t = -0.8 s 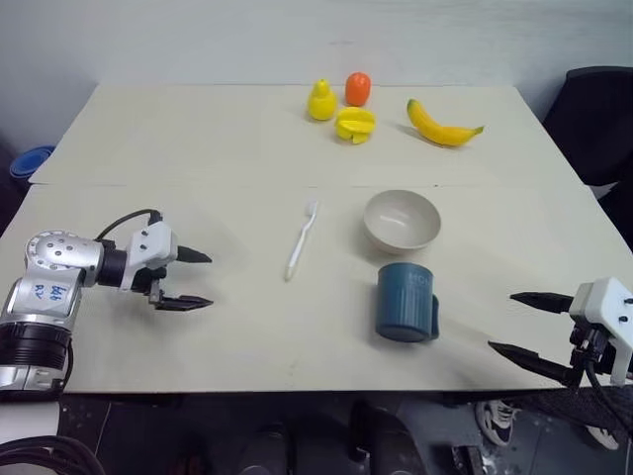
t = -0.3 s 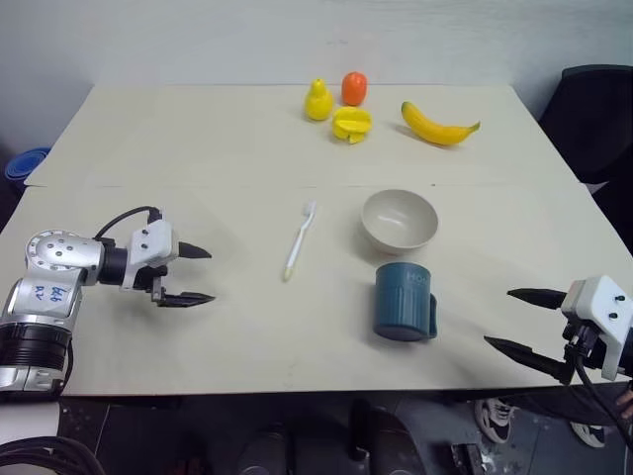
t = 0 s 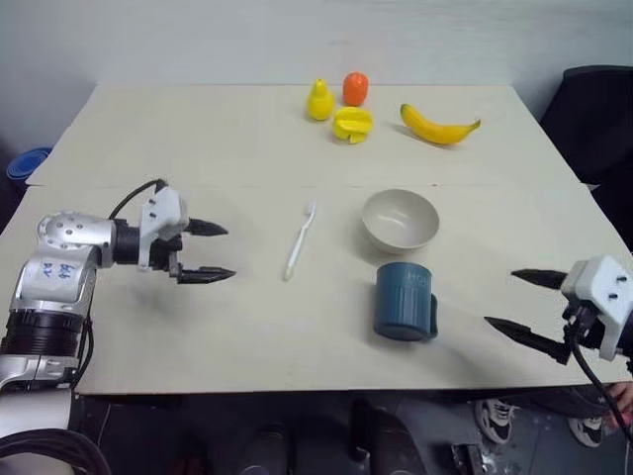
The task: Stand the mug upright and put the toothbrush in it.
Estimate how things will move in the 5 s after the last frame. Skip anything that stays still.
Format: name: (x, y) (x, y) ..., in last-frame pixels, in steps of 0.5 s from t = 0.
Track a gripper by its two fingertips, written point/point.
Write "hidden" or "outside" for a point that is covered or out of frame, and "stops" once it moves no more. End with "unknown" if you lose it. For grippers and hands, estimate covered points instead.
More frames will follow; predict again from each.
beige bowl: (401, 221) (389, 217) (390, 215) (391, 213) (385, 207) (450, 190) (570, 254) (604, 306) (611, 325) stops
blue mug: (405, 302) (394, 297) (395, 296) (396, 295) (392, 294) (398, 297) (398, 296) (399, 296) (403, 297) (403, 297) (391, 295)
white toothbrush: (301, 239) (290, 238) (291, 237) (292, 236) (287, 236) (293, 236) stops
left gripper: (228, 233)/(236, 273) (276, 213)/(265, 267) (279, 212)/(269, 265) (282, 212)/(273, 263) (282, 212)/(273, 263) (291, 213)/(280, 264) (327, 212)/(310, 268) (341, 213)/(322, 270) (339, 214)/(322, 271) (336, 221)/(318, 277) (334, 222)/(316, 278)
right gripper: (510, 272)/(484, 318) (398, 184)/(380, 220) (381, 191)/(364, 225) (364, 197)/(347, 231) (362, 211)/(350, 229) (426, 209)/(419, 218) (537, 270)/(530, 277) (559, 304)/(552, 310) (546, 261)/(513, 276) (489, 263)/(457, 273) (430, 291)/(418, 294)

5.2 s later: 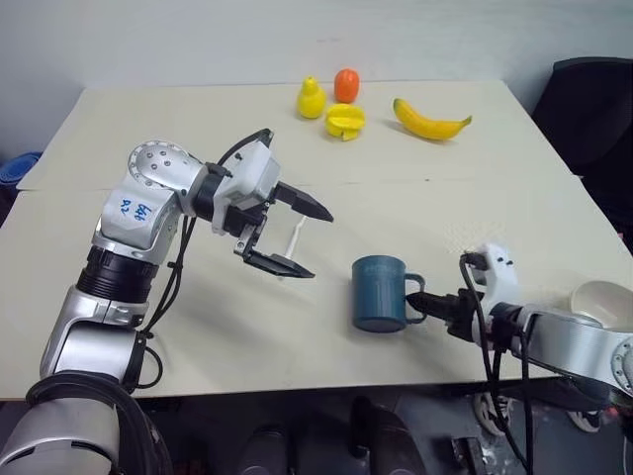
beige bowl: (606, 324) (611, 326) (605, 321) (605, 323) (592, 314) (592, 314) hidden hidden (616, 330) stops
blue mug: (383, 294) (392, 293) (386, 260) (362, 204) (368, 239) (372, 243) (385, 246) (389, 246) (392, 246) stops
white toothbrush: (294, 237) (298, 237) (291, 237) (294, 237) (284, 237) (285, 237) (296, 237) (299, 237) (298, 234) (326, 137) (417, 136)
left gripper: (333, 220)/(315, 276) (335, 220)/(316, 275) (322, 214)/(307, 269) (253, 196)/(265, 237) (263, 189)/(275, 231) (256, 188)/(276, 220) (296, 217)/(310, 226) (308, 225)/(318, 230) (307, 222)/(310, 229) (329, 128)/(331, 132) (424, 125)/(428, 129)
right gripper: (412, 294)/(405, 297) (415, 302)/(413, 307) (414, 265)/(413, 271) (399, 194)/(397, 199) (402, 229)/(398, 233) (435, 253)/(408, 272) (430, 238)/(399, 286) (432, 234)/(399, 289) (438, 234)/(401, 287) (453, 232)/(408, 272) (464, 240)/(415, 271)

